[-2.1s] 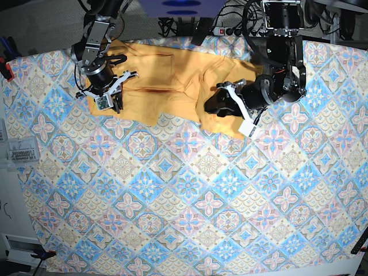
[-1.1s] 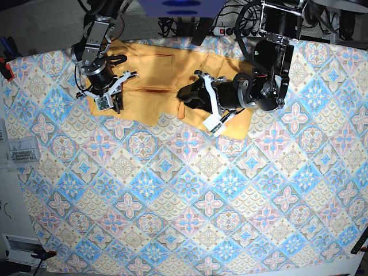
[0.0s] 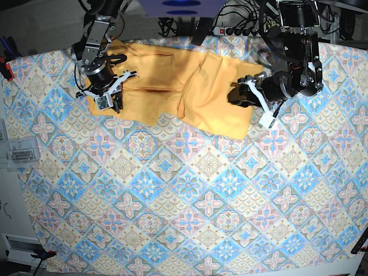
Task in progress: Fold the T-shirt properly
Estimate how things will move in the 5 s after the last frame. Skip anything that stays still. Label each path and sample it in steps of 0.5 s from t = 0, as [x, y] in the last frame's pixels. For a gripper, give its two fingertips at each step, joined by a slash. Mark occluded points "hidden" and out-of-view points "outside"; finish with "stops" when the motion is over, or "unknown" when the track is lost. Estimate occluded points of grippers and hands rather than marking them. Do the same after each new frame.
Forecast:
yellow T-shirt: [174, 87] [174, 87] [173, 87] [171, 86] [166, 85] stops
robot's left gripper: [236, 95]/[230, 92] [232, 93]/[225, 91] [231, 92]/[223, 90] [230, 92]/[223, 90] [227, 90]/[220, 88] stops
robot's right gripper: [119, 100]/[117, 101] [119, 100]/[117, 101] [115, 99]/[113, 99] [112, 99]/[110, 100] [81, 91]/[75, 92] [67, 71]/[59, 72] [65, 59]/[53, 59] [65, 62]/[53, 62] [61, 59]/[49, 58] stops

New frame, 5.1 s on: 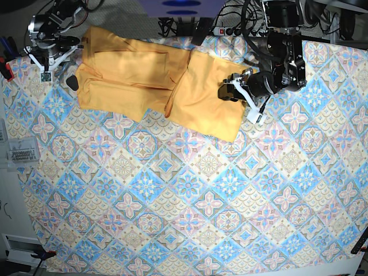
robot's right gripper: [60, 57]/[48, 57] [63, 57]/[50, 58] [64, 58]/[51, 60] [74, 57]/[61, 60] [88, 57]/[76, 60] [87, 53]/[75, 53] [84, 53]/[72, 53] [94, 59]/[82, 58] [91, 58]/[85, 57] [87, 57]/[86, 57] [91, 63]/[90, 63]

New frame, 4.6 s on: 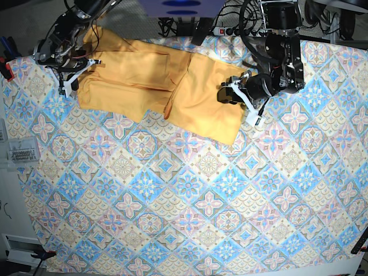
yellow T-shirt: [165, 86] [166, 86] [166, 86] [166, 86] [166, 86] [166, 86] [166, 86] [166, 87] [168, 89] [172, 93] [178, 95]
robot's right gripper: [86, 58]/[85, 58] [92, 63]/[91, 63] [98, 71]/[97, 72] [83, 63]/[75, 63] [87, 61]/[73, 61] [102, 59]/[88, 59] [103, 62]/[91, 61] [104, 64]/[102, 64] [106, 66]/[105, 66] [124, 89]/[123, 89] [158, 101]/[157, 101]

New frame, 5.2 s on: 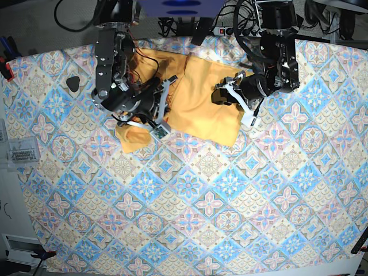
yellow T-shirt: [181, 97] [185, 99] [194, 100] [197, 100] [198, 99] [198, 99] [199, 100] [201, 102] [206, 108] stops
robot's left gripper: [220, 94]/[213, 93] [220, 94]/[213, 93] [220, 94]/[213, 92] [230, 99]/[223, 96] [245, 97]/[238, 96] [245, 105]/[238, 103] [248, 102]/[241, 100] [246, 96]/[239, 94] [245, 94]/[237, 93] stops
robot's right gripper: [163, 103]/[162, 103] [185, 113]/[184, 114] [213, 118]/[213, 119] [214, 119]/[214, 120] [214, 119]/[214, 120] [213, 115]/[212, 116] [221, 105]/[221, 106] [231, 126]/[231, 127] [236, 135]/[235, 136] [242, 126]/[241, 127] [242, 118]/[235, 125]

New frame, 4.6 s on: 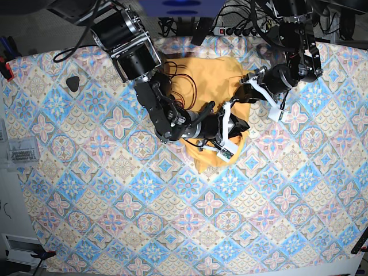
yellow T-shirt: [207, 109] [206, 110] [206, 111] [205, 110] [203, 111] [202, 111] [202, 112] [202, 112] [203, 112] [200, 112] [197, 114]
robot's left gripper: [243, 94]/[235, 92] [243, 94]/[236, 92] [242, 94]/[235, 92] [242, 94]/[235, 93] [251, 98]/[243, 96] [261, 96]/[253, 94] [263, 94]/[255, 92] [244, 71]/[236, 69] [236, 62]/[231, 61] [233, 74]/[229, 73] [234, 100]/[230, 99]
robot's right gripper: [241, 122]/[240, 124] [240, 121]/[232, 129] [200, 142]/[189, 149] [184, 126]/[174, 132] [164, 122]/[152, 126] [152, 127]/[139, 132] [130, 117]/[116, 122] [147, 120]/[139, 125] [157, 136]/[156, 136] [165, 122]/[165, 122] [144, 104]/[144, 104]

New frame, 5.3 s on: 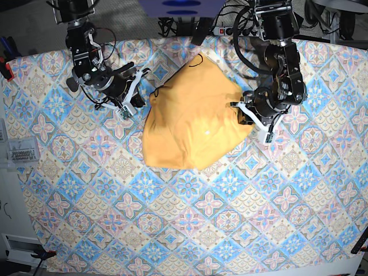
yellow T-shirt: [194, 117] [194, 118] [194, 119] [191, 123] [187, 126] [187, 126] [187, 126] [180, 136] [163, 153] [122, 163] [116, 163]
robot's left gripper: [242, 114]/[238, 113] [241, 116]/[237, 115] [242, 94]/[238, 93] [235, 117]/[231, 117] [238, 122]/[234, 121] [247, 100]/[242, 99] [242, 77]/[238, 76] [243, 79]/[239, 78] stops
robot's right gripper: [140, 99]/[140, 99] [144, 101]/[144, 101] [150, 115]/[150, 115] [163, 97]/[163, 97] [154, 103]/[154, 103] [167, 111]/[167, 111] [198, 112]/[198, 112] [206, 104]/[206, 104] [177, 131]/[177, 131] [136, 143]/[136, 143] [137, 152]/[137, 152]

